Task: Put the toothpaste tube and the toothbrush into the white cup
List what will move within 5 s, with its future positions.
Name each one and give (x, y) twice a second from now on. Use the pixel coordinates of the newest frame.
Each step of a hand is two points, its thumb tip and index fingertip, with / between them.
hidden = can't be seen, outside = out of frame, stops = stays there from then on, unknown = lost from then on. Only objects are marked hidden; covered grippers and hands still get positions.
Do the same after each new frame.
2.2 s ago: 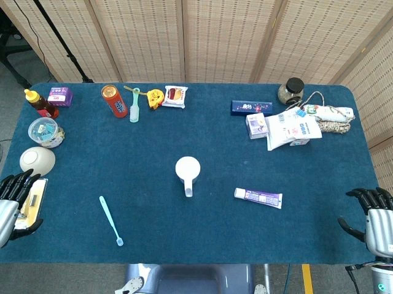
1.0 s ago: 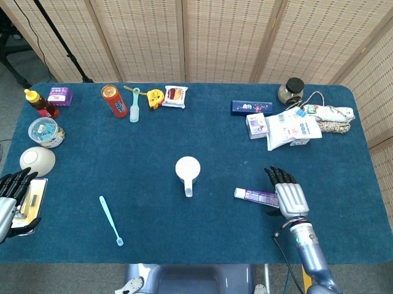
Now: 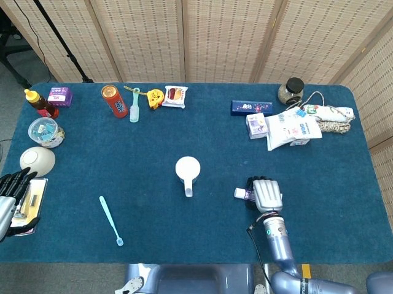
purple toothpaste tube: (259, 197) (258, 199) (259, 191) (246, 162) (206, 156) (192, 156) (187, 157) (185, 161) (186, 168) (184, 171) (182, 171)
left robot hand: (39, 217)/(37, 172) (40, 217)/(38, 172) (41, 218)/(39, 173) (41, 218)/(39, 173) (41, 217)/(39, 173) (39, 217)/(37, 172) (38, 217)/(36, 172) (39, 218)/(37, 173) (40, 219)/(39, 174) (41, 220)/(41, 175) (46, 218)/(48, 174)
right robot hand: (250, 204)/(248, 186) (248, 204)/(249, 190) (248, 196)/(252, 183) (236, 168)/(241, 153) (198, 161)/(204, 146) (184, 160)/(191, 146) (179, 161)/(186, 148) (178, 165)/(185, 153) (179, 172)/(185, 159) (180, 177)/(182, 152) (200, 173)/(201, 139)

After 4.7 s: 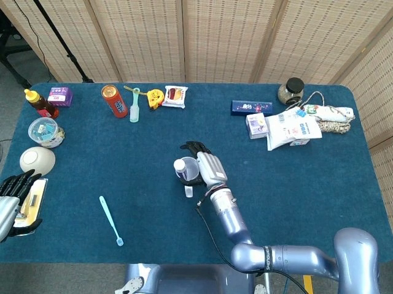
left robot hand: (41, 220)/(41, 175) (49, 217)/(53, 174) (68, 221)/(85, 186) (89, 227)/(116, 203) (99, 223)/(123, 208) (107, 222)/(123, 213) (109, 223)/(124, 214) (112, 225)/(125, 216) (116, 227)/(124, 220) (117, 227)/(122, 222) (119, 222)/(123, 217)
right robot hand: (180, 179)/(181, 147) (214, 170)/(214, 133) (299, 177)/(306, 130) (340, 213)/(354, 170) (345, 211)/(362, 168) stops

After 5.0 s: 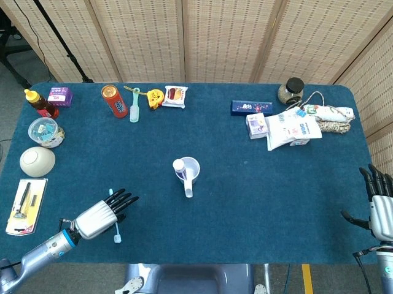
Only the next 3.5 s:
light blue toothbrush: (115, 215) (124, 209) (142, 193) (172, 179) (187, 171) (192, 170) (196, 170) (191, 163)
left robot hand: (119, 222)/(123, 217) (124, 217)/(128, 213) (139, 201)/(144, 196) (167, 191)/(173, 181) (187, 180)/(191, 172) (193, 176)/(196, 169) (194, 172)/(197, 144) (180, 163)/(184, 124)
right robot hand: (341, 212)/(360, 168) (339, 213)/(356, 169) (336, 214)/(352, 170) stops

